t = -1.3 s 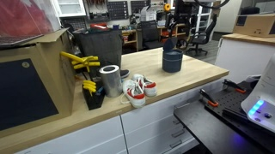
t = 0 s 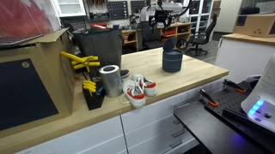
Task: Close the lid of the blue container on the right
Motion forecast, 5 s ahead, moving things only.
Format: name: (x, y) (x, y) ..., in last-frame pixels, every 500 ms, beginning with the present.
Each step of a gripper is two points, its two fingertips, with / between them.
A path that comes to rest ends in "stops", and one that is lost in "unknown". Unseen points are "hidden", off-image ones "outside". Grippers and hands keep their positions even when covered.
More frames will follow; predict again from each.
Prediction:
gripper: (163, 32)/(152, 32) (160, 33)/(157, 33) (162, 36)/(162, 36) (170, 41)/(170, 42) (177, 41)/(177, 41) (180, 43)/(180, 43) (176, 42)/(176, 42) (169, 29)/(169, 29) (167, 33)/(167, 33) (172, 45)/(172, 45) (178, 49)/(178, 49)

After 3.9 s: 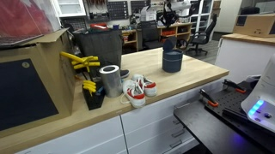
gripper: (167, 30)/(167, 30) (170, 43)/(170, 43) (177, 49)/(177, 49) (179, 50)/(179, 51) (178, 51)/(177, 51) (176, 52)/(176, 52) (176, 52)/(176, 52) (177, 53)/(176, 53) (176, 51)/(175, 51) (175, 44)/(175, 44) (179, 35)/(179, 35)

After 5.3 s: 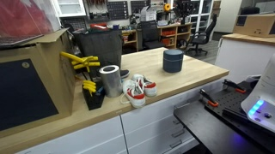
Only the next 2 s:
gripper: (182, 25)/(182, 25) (191, 10)/(191, 10) outside outside outside

